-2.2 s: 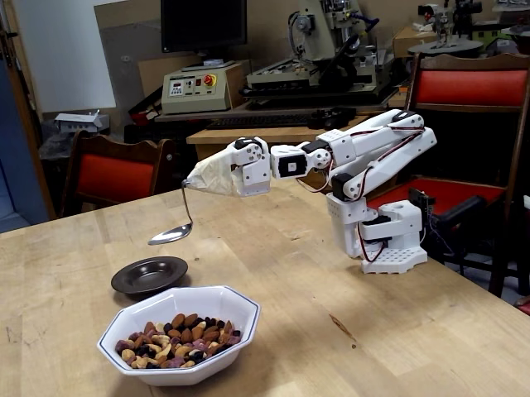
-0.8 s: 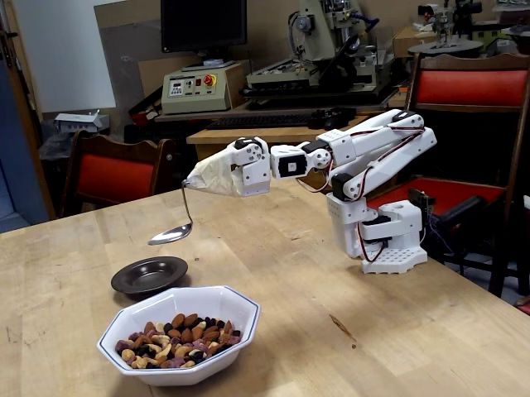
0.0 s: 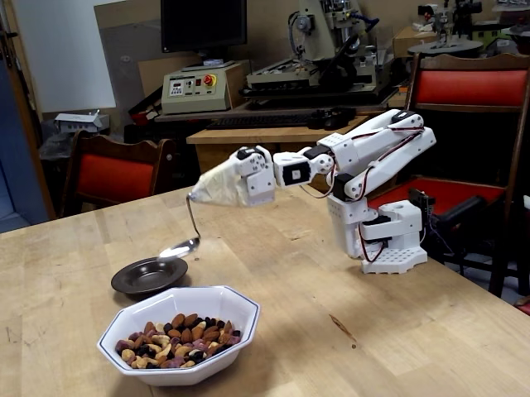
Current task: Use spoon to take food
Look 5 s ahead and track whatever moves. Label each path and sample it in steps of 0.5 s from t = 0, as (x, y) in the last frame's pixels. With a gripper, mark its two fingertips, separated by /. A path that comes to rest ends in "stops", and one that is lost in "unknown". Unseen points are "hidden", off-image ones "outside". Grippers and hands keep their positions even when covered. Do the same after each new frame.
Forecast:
bent metal spoon: (184, 238) (204, 259) (220, 270) (234, 289) (237, 288) (230, 283) (223, 274) (216, 264) (208, 279) (200, 294) (188, 294)
gripper: (192, 190)/(192, 190) (214, 210)/(214, 210) (231, 216)/(231, 216) (236, 237)/(236, 237) (248, 260)/(248, 260) (236, 236)/(236, 236) (231, 215)/(231, 215) (229, 209)/(229, 209) (222, 233)/(222, 233) (209, 242)/(209, 242) (193, 243)/(193, 243)

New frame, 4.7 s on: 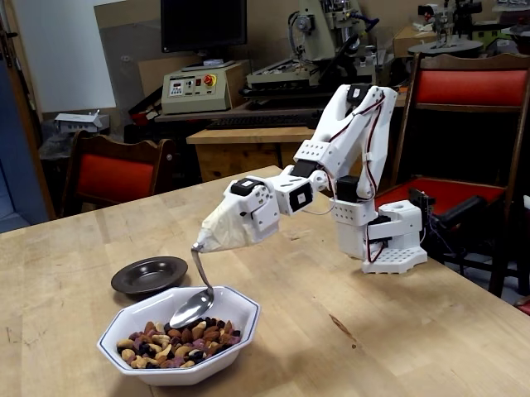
bent metal spoon: (195, 296) (184, 293) (182, 292) (158, 273) (152, 268) (153, 269) (153, 269) (153, 270) (162, 281) (177, 296) (178, 297)
gripper: (202, 246)/(202, 246) (190, 238)/(190, 238) (190, 238)/(190, 238) (158, 222)/(158, 222) (156, 220)/(156, 220) (162, 225)/(162, 225) (167, 228)/(167, 228) (166, 227)/(166, 227) (166, 228)/(166, 228) (187, 258)/(187, 258) (187, 258)/(187, 258)

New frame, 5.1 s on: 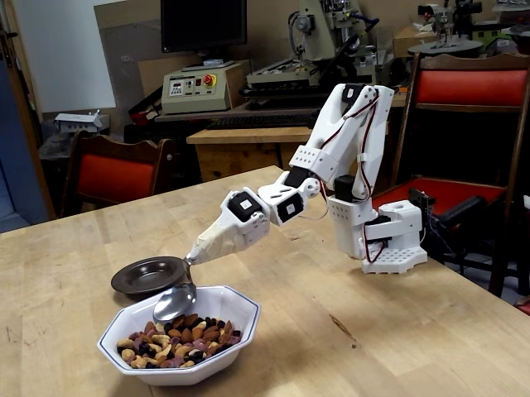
bent metal spoon: (177, 296) (177, 296) (187, 303) (189, 305) (194, 309) (202, 315) (206, 316) (210, 317) (210, 319) (209, 319) (205, 322)
gripper: (187, 258)/(187, 258) (187, 258)/(187, 258) (204, 267)/(204, 267) (205, 267)/(205, 267) (205, 267)/(205, 267) (221, 273)/(221, 273) (227, 286)/(227, 286) (242, 302)/(242, 302) (239, 300)/(239, 300) (235, 295)/(235, 295) (239, 311)/(239, 311)

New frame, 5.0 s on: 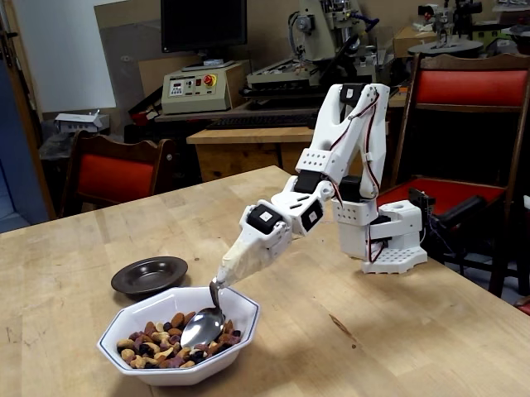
bent metal spoon: (205, 322) (202, 325) (190, 335) (185, 337) (154, 318) (145, 311) (144, 310) (147, 313) (145, 312) (139, 307) (130, 296)
purple and black dried fruit pieces: (173, 345) (172, 346) (169, 352) (167, 352) (148, 335) (145, 331) (145, 331) (147, 334) (145, 333) (137, 326) (121, 313)
gripper: (239, 311)/(239, 311) (235, 313)/(235, 313) (213, 314)/(213, 314) (186, 306)/(186, 306) (159, 272)/(159, 272) (156, 266)/(156, 266) (155, 264)/(155, 264) (156, 264)/(156, 264) (156, 265)/(156, 265) (136, 252)/(136, 252) (134, 249)/(134, 249)

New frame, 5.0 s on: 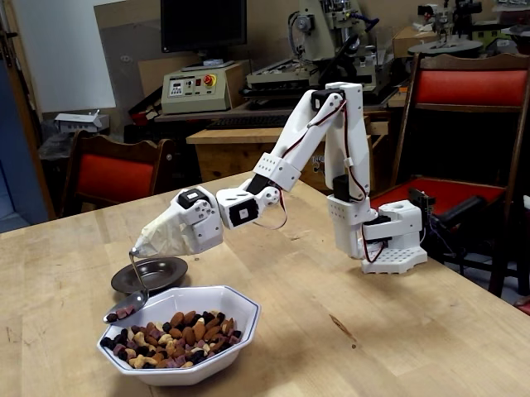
bent metal spoon: (130, 296) (115, 274) (103, 253) (100, 242) (102, 224) (112, 218) (130, 226) (143, 225) (149, 225) (153, 219) (160, 223)
purple and black dried fruit pieces: (121, 313) (104, 291) (91, 269) (89, 258) (91, 236) (101, 228) (119, 237) (132, 237) (139, 237) (144, 228) (153, 233)
gripper: (134, 249)/(134, 249) (124, 227)/(124, 227) (120, 207)/(120, 207) (116, 197)/(116, 197) (115, 184)/(115, 184) (119, 175)/(119, 175) (139, 202)/(139, 202) (151, 188)/(151, 188) (156, 191)/(156, 191) (158, 187)/(158, 187) (158, 186)/(158, 186)

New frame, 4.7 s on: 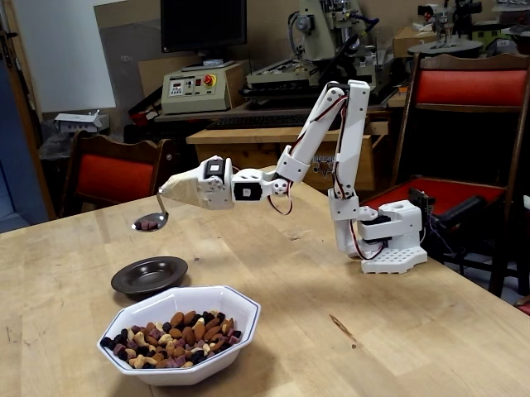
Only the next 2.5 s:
bent metal spoon: (154, 217) (164, 227) (173, 238) (171, 244) stops
purple and black dried fruit pieces: (146, 225) (158, 238) (170, 251) (141, 280) stops
gripper: (158, 187)/(158, 187) (164, 194)/(164, 194) (175, 218)/(175, 218) (174, 223)/(174, 223) stops

